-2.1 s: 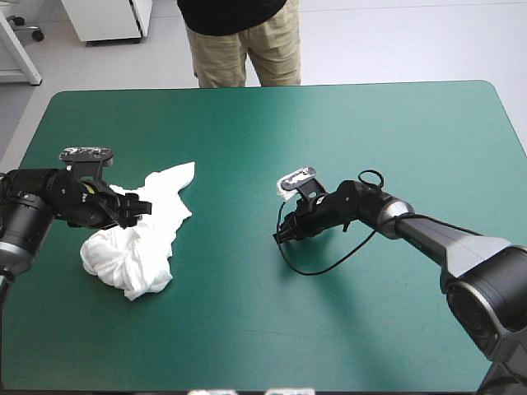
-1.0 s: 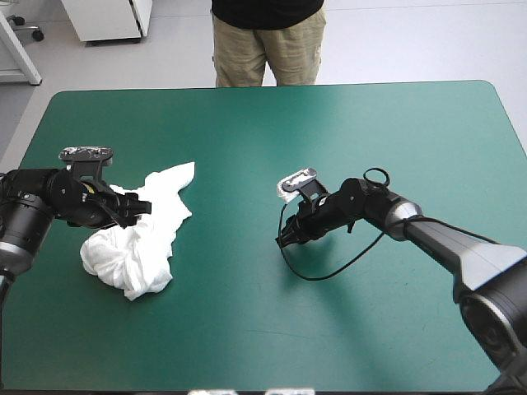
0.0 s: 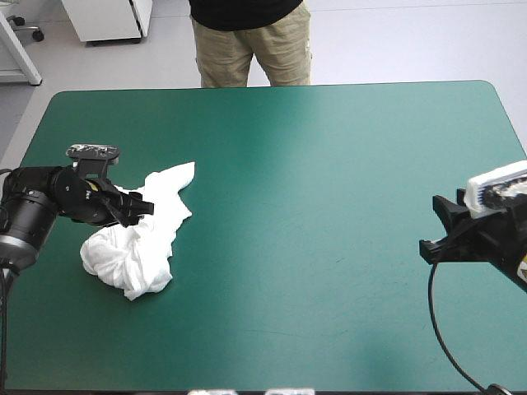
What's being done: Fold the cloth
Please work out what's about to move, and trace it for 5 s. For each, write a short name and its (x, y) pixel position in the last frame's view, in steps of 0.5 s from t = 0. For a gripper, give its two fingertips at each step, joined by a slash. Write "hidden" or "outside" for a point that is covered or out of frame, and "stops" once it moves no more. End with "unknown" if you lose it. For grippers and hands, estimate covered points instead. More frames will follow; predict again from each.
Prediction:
white T-shirt: (139, 234) (139, 234) (182, 230) (226, 226) (317, 248) (319, 245) stops
left gripper: (115, 192)/(139, 196) (137, 200)/(159, 203) (183, 202)/(196, 205) (229, 204)/(234, 206) (322, 243)/(325, 246) (300, 221)/(319, 237) (242, 268)/(259, 287) (257, 272)/(271, 289) (265, 276)/(275, 287) (268, 277)/(272, 281) (268, 277)/(272, 281)
right gripper: (435, 199)/(459, 192) (444, 204)/(470, 197) (448, 202)/(473, 195) (451, 200)/(476, 193) (461, 195)/(487, 189) (467, 194)/(493, 188) (467, 194)/(493, 188) (467, 194)/(493, 188) (458, 199)/(484, 193) (427, 211)/(452, 206) (404, 210)/(426, 206)

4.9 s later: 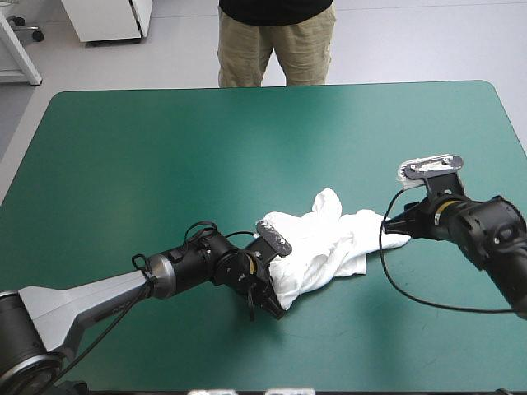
white T-shirt: (319, 244) (319, 244) (305, 220) (291, 195) (276, 170) (268, 167) (284, 191) (295, 208) (302, 207) stops
left gripper: (268, 277)/(272, 281) (268, 277)/(272, 281) (244, 241)/(247, 244) (219, 204)/(223, 208) (194, 167)/(198, 171) (175, 142)/(178, 147) (197, 165)/(200, 169) (256, 188)/(261, 192) (269, 185)/(282, 193) (246, 182)/(267, 194) (199, 192)/(219, 200)
right gripper: (406, 208)/(429, 204) (399, 215)/(415, 211) (402, 193)/(415, 190) (406, 171)/(414, 168) (410, 148)/(414, 146) (432, 137)/(436, 132) (419, 153)/(423, 147) (394, 175)/(400, 172) (384, 168)/(398, 164) (390, 156)/(413, 151) (403, 168)/(428, 163)

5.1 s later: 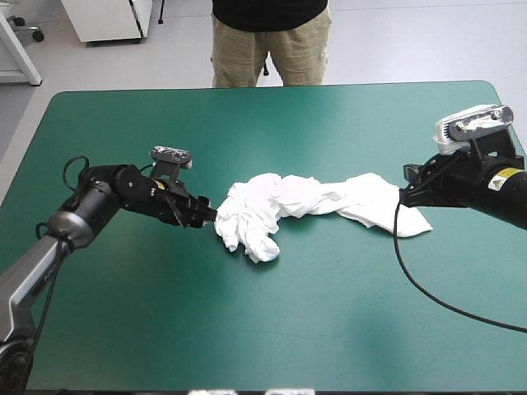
white T-shirt: (306, 207) (306, 207) (306, 207) (306, 207) (306, 207) (305, 207) (293, 174) (264, 167) (221, 223) (252, 243) (261, 220)
left gripper: (189, 194)/(208, 202) (199, 203)/(217, 209) (211, 206)/(217, 209) (212, 203)/(215, 205) (212, 201)/(215, 204) (210, 198)/(213, 201) (174, 141)/(177, 145) (142, 89)/(144, 94) outside (106, 173)/(109, 178) (151, 152)/(154, 156)
right gripper: (405, 170)/(431, 165) (404, 172)/(429, 167) (416, 171)/(442, 165) (417, 176)/(437, 172) (411, 201)/(430, 198) (410, 211)/(420, 209) (443, 151)/(447, 148) (473, 97)/(478, 92) outside (455, 201)/(459, 195) (423, 170)/(427, 167)

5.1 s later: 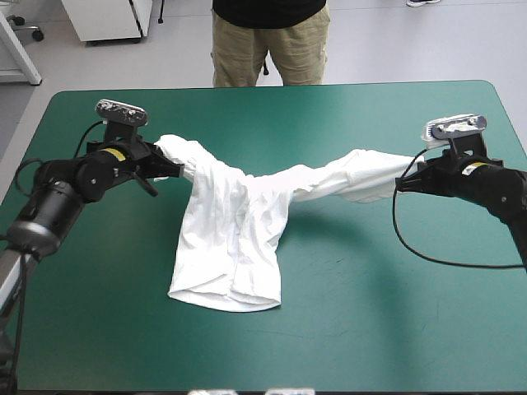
white T-shirt: (262, 216) (263, 223) (263, 224) (263, 224) (264, 224) (264, 223) (264, 223) (263, 207) (262, 192) (264, 194) (270, 223)
left gripper: (158, 149)/(161, 152) (171, 162)/(187, 166) (160, 167)/(184, 174) (162, 248)/(180, 260) (167, 275)/(180, 288) (172, 256)/(181, 263) (177, 260)/(181, 263) (142, 206)/(145, 210) (108, 153)/(110, 157) (86, 120)/(89, 125) outside
right gripper: (417, 165)/(422, 163) (404, 158)/(423, 153) (411, 139)/(434, 134) (424, 145)/(450, 138) (422, 146)/(448, 140) (427, 157)/(451, 151) (405, 189)/(422, 185) (423, 156)/(435, 152) (441, 123)/(448, 119) (451, 103)/(455, 99) outside

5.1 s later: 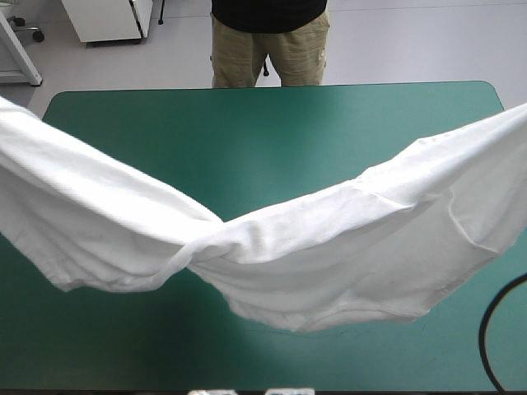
white T-shirt: (272, 229) (238, 224) (274, 210) stops
left gripper: outside (66, 56)/(69, 61) (170, 95)/(175, 99) (169, 86)/(187, 91) (163, 101)/(190, 112) (161, 141)/(191, 160) (193, 264)/(213, 290) (204, 267)/(215, 281) (214, 271)/(217, 274) stops
right gripper: outside (424, 130)/(428, 124) (394, 131)/(398, 127) (418, 97)/(437, 92) (423, 102)/(448, 94) (417, 127)/(444, 115) (421, 138)/(449, 124) (430, 150)/(455, 143) (434, 163)/(455, 161) (403, 180)/(419, 175) (390, 190)/(398, 186)

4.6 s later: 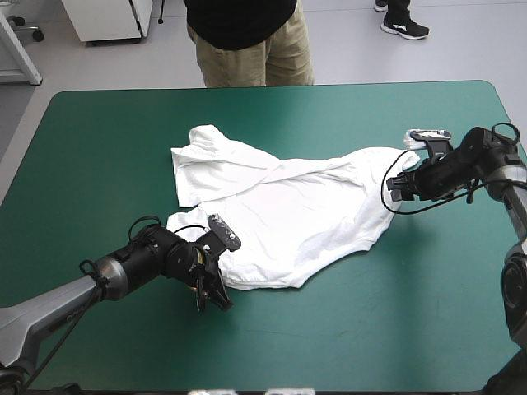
white T-shirt: (276, 211) (276, 211) (274, 204) (288, 158) (276, 126) (267, 168) (259, 210) (271, 212) (282, 214) (294, 216) (294, 216)
left gripper: (214, 271)/(217, 274) (214, 271)/(217, 274) (212, 252)/(215, 255) (164, 135)/(168, 139) (60, 13)/(64, 18) (41, 20)/(45, 26) (25, 28)/(29, 35) (70, 57)/(80, 65) (116, 86)/(131, 94) (160, 117)/(181, 125) (159, 216)/(180, 223)
right gripper: (396, 187)/(411, 179) (388, 191)/(393, 188) (393, 169)/(398, 166) (407, 113)/(411, 109) (457, 44)/(464, 39) (467, 42)/(473, 36) (475, 41)/(481, 34) (452, 52)/(465, 45) (430, 63)/(448, 55) (409, 76)/(432, 68) (424, 159)/(448, 150)

